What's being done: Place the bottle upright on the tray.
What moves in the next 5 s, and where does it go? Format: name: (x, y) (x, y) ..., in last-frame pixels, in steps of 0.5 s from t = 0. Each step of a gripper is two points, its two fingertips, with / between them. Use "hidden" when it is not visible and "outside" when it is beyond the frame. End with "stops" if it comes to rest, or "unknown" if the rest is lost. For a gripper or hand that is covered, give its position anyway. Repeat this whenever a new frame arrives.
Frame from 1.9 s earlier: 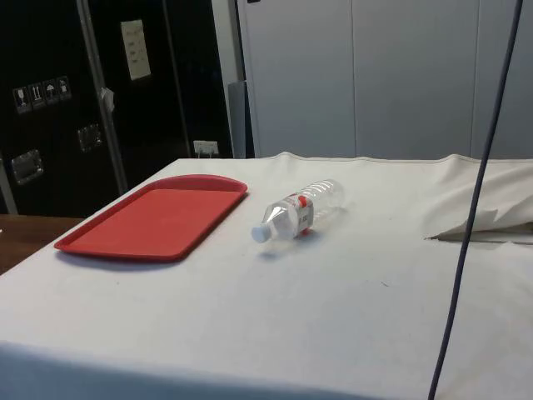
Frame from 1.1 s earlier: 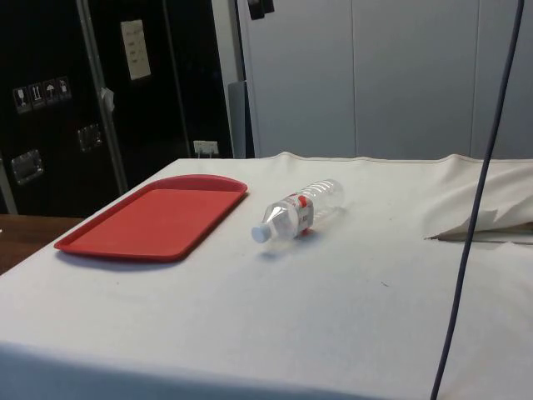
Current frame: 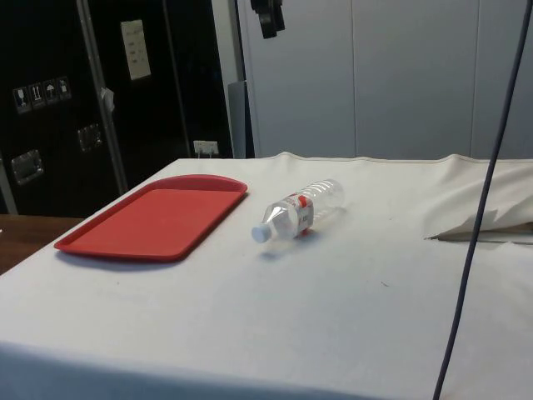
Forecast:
black robot gripper: (270, 36)/(279, 28) (284, 38)/(292, 31) (296, 43)/(302, 36) (300, 55)/(304, 48) (296, 72)/(300, 64) (294, 90)/(297, 80) (295, 105)/(295, 94) (296, 120)/(293, 108) (300, 132)/(290, 119) (304, 142)/(289, 128) (307, 151)/(288, 138)

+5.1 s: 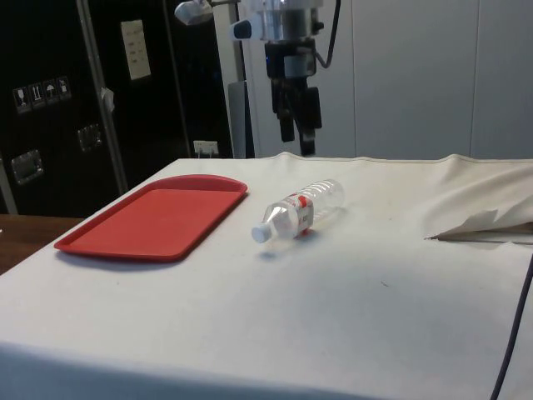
black robot gripper: (308, 153)/(288, 140) (308, 159)/(284, 146) (307, 163)/(280, 151) (306, 170)/(276, 158) (308, 175)/(276, 165) (312, 177)/(277, 168) (316, 178)/(279, 170) (318, 178)/(280, 172) (316, 182)/(278, 177) (318, 185)/(280, 179) (320, 188)/(282, 181)

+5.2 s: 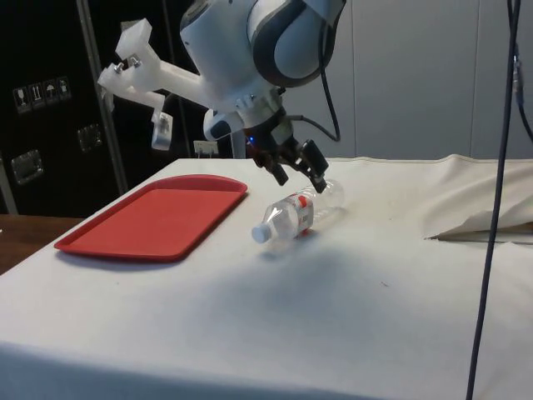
clear plastic bottle: (301, 209) (301, 209) (301, 209) (301, 209) (301, 209) (301, 209) (301, 209) (301, 209) (298, 203) (291, 184) (280, 162)
black robot gripper: (321, 190)/(283, 182) (317, 194)/(279, 185) (313, 203)/(276, 190) (311, 210)/(275, 196) (314, 213)/(277, 199) (315, 216)/(279, 202) (313, 220)/(278, 207) (308, 224)/(277, 212) (300, 217)/(280, 208) (293, 199)/(273, 189) (282, 177)/(262, 167)

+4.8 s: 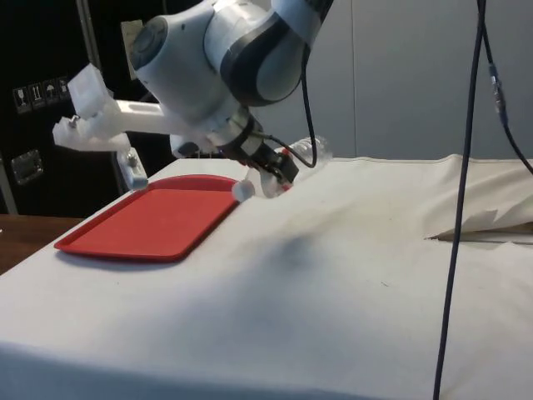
clear plastic bottle: (286, 168) (272, 152) (257, 145) (231, 144) (216, 148) (203, 154) (190, 158) (180, 161) (173, 162) (167, 162) (161, 162)
black robot gripper: (287, 183)/(267, 173) (274, 167)/(255, 157) (257, 159)/(239, 149) (231, 156)/(214, 146) (215, 158)/(199, 148) (200, 161)/(186, 151) (187, 164)/(174, 153) (177, 166)/(165, 154) (169, 165)/(159, 153) (164, 163)/(153, 152) (159, 163)/(148, 152)

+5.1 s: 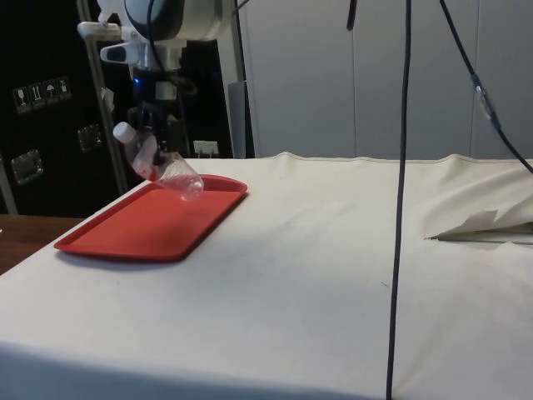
black robot gripper: (158, 163)/(147, 152) (154, 165)/(141, 153) (155, 165)/(140, 153) (154, 162)/(139, 151) (154, 160)/(138, 149) (155, 157)/(139, 147) (155, 158)/(139, 148) (155, 159)/(139, 149) (154, 160)/(138, 150) stops

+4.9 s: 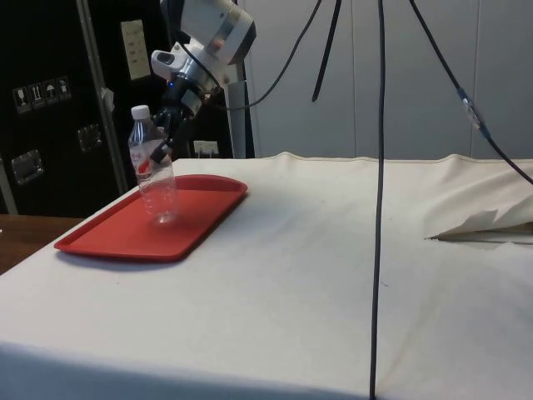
black robot gripper: (156, 160)/(136, 150) (166, 161)/(129, 146) (165, 150)/(128, 136) (164, 139)/(127, 126) (161, 125)/(122, 113) (160, 112)/(119, 103) (162, 104)/(119, 98) (171, 102)/(124, 97) (179, 100)/(130, 97) (190, 95)/(141, 95) (199, 88)/(147, 89)

